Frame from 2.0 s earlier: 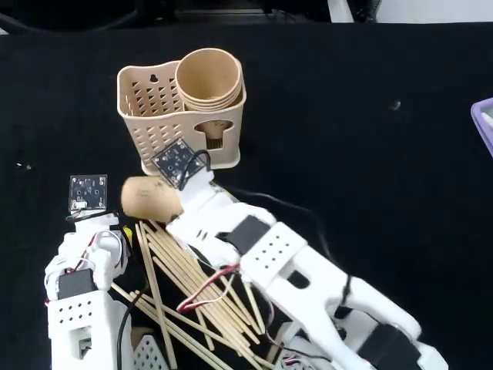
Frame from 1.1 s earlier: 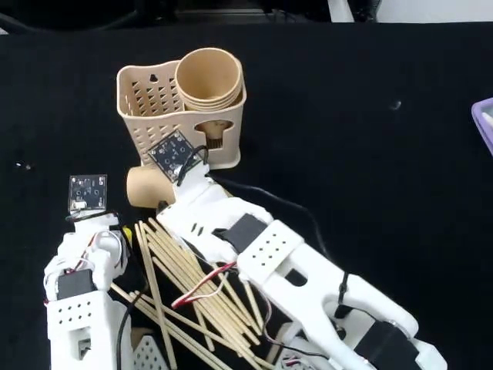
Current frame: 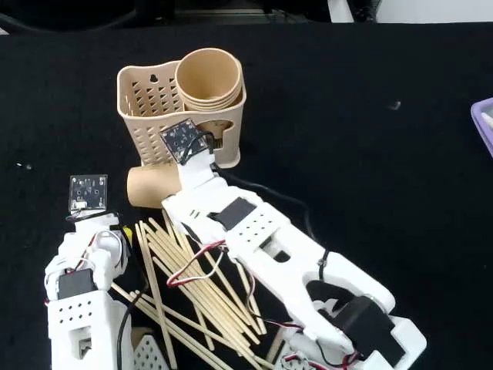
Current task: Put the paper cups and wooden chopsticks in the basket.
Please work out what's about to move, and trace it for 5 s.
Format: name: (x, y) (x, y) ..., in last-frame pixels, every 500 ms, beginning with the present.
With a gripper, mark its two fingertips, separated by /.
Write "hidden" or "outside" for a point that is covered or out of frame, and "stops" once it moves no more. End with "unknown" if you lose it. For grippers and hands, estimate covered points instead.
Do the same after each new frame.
brown paper cup: (160, 186) (192, 136) (224, 87) (256, 37) (219, 59) (214, 69) (210, 80) stops
wooden chopstick: hidden hidden hidden (253, 240) (253, 240) (253, 240) (253, 240) (253, 240) (253, 240) (255, 235) (259, 230)
wooden chopstick: hidden hidden hidden (248, 240) (248, 240) (248, 240) (248, 240) (248, 240) (248, 240) (249, 236) (253, 232)
right gripper: (179, 200)/(185, 193) (194, 159)/(201, 153) (210, 119)/(217, 113) (225, 79)/(233, 72) (202, 86)/(208, 81) (211, 103)/(225, 91) (219, 120)/(242, 102) (239, 223)/(258, 207) (246, 258)/(265, 243) (258, 251)/(271, 238) (268, 246)/(280, 233)

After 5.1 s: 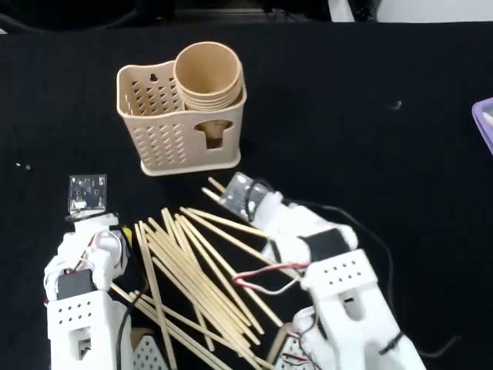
wooden chopstick: (263, 224) (267, 230) (270, 235) (285, 231) (300, 224) (301, 226) (302, 220) (276, 174) (161, 86) (120, 52) (125, 73)
wooden chopstick: (260, 230) (256, 226) (253, 223) (265, 216) (279, 210) (280, 209) (280, 200) (251, 147) (142, 60) (110, 40) (116, 63)
right gripper: (270, 245)/(282, 233) (270, 248)/(284, 235) (271, 250)/(286, 237) (281, 242)/(292, 232) (293, 231)/(299, 225) (291, 225)/(297, 219) (289, 214)/(296, 208) (264, 169)/(272, 162) (148, 80)/(160, 72) (103, 40)/(113, 32) (110, 54)/(127, 47)

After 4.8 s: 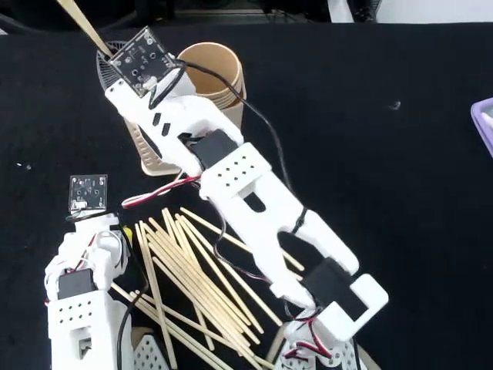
wooden chopstick: (116, 58) (140, 95) (140, 99) stops
wooden chopstick: (103, 48) (135, 86) (157, 95) (161, 96) stops
wooden chopstick: (250, 224) (250, 224) (250, 224) (250, 224) (250, 224) (250, 224) (250, 226) (254, 232) (262, 232) (267, 230) hidden
wooden chopstick: (243, 244) (243, 244) (243, 244) (243, 246) (243, 247) (243, 247) (244, 247) (253, 243) (263, 241) (267, 240) hidden
right gripper: (99, 49)/(109, 42) (126, 62)/(156, 54) (194, 168)/(217, 153) (230, 224)/(250, 208) (252, 259)/(270, 243) (255, 261)/(275, 243) (262, 265)/(279, 248) (271, 262)/(281, 252) (278, 257)/(286, 249) (263, 240)/(280, 227) (250, 245)/(268, 230)

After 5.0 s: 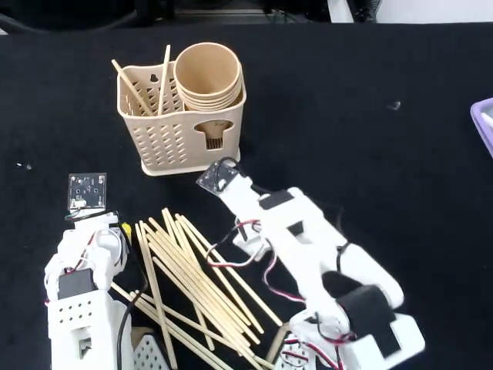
wooden chopstick: hidden (259, 234) (251, 211) (257, 241) (260, 243) (258, 245) (240, 207) (200, 106) (144, 45) (127, 56) (143, 95)
wooden chopstick: hidden (260, 240) (260, 247) (259, 246) (260, 248) (259, 249) (242, 213) (204, 116) (149, 55) (132, 62) (149, 95)
right gripper: (250, 245)/(268, 230) (253, 237)/(260, 230) (250, 215)/(256, 209) (256, 251)/(265, 242) (256, 253)/(267, 243) (255, 253)/(263, 245) (238, 216)/(245, 209) (200, 127)/(212, 118) (133, 40)/(145, 32) (118, 49)/(132, 43) (145, 98)/(174, 88)

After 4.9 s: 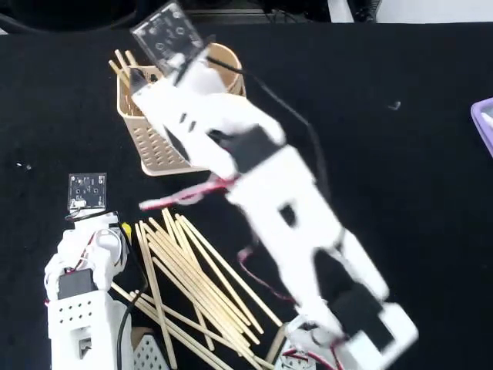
wooden chopstick: (231, 270) (231, 270) (231, 270) (231, 270) (231, 270) (231, 270) (231, 270) (231, 270) (231, 270) (230, 271) (226, 260)
wooden chopstick: (220, 274) (220, 274) (220, 274) (219, 274) (219, 273) (218, 273) (218, 273) (218, 273) (218, 273) (220, 272) (222, 260)
wooden chopstick: (200, 271) (200, 271) (200, 271) (200, 271) (200, 271) (200, 271) (200, 271) (200, 271) (201, 270) (205, 267) (210, 264)
right gripper: (132, 68)/(163, 59) (197, 220)/(217, 203) (201, 249)/(219, 234) (204, 267)/(221, 253) (205, 268)/(221, 254) (206, 270)/(222, 255) (205, 271)/(221, 257) (203, 273)/(220, 258) (202, 271)/(220, 256) (205, 266)/(219, 254) (209, 252)/(216, 245)

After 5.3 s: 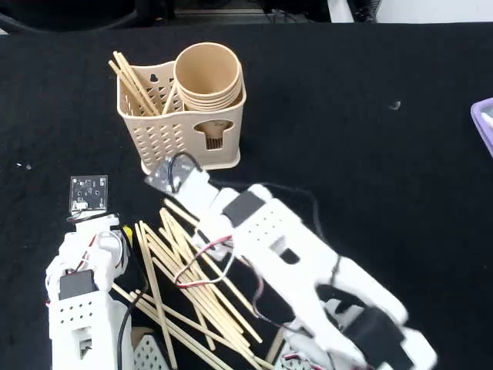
wooden chopstick: (220, 243) (185, 160) (131, 59) (139, 52) (154, 93) stops
wooden chopstick: (220, 246) (186, 165) (134, 65) (140, 64) (142, 120) stops
wooden chopstick: (212, 262) (213, 261) (213, 261) (213, 261) (213, 261) (213, 261) (212, 262) (211, 262) (214, 261) (232, 250) (250, 237)
right gripper: (206, 239)/(213, 233) (168, 149)/(176, 142) (113, 43)/(125, 34) (128, 38)/(141, 30) (163, 118)/(189, 103) (188, 247)/(208, 230) (192, 278)/(210, 260) (193, 290)/(210, 271) (199, 272)/(209, 261) (216, 244)/(222, 238) (230, 228)/(236, 222)

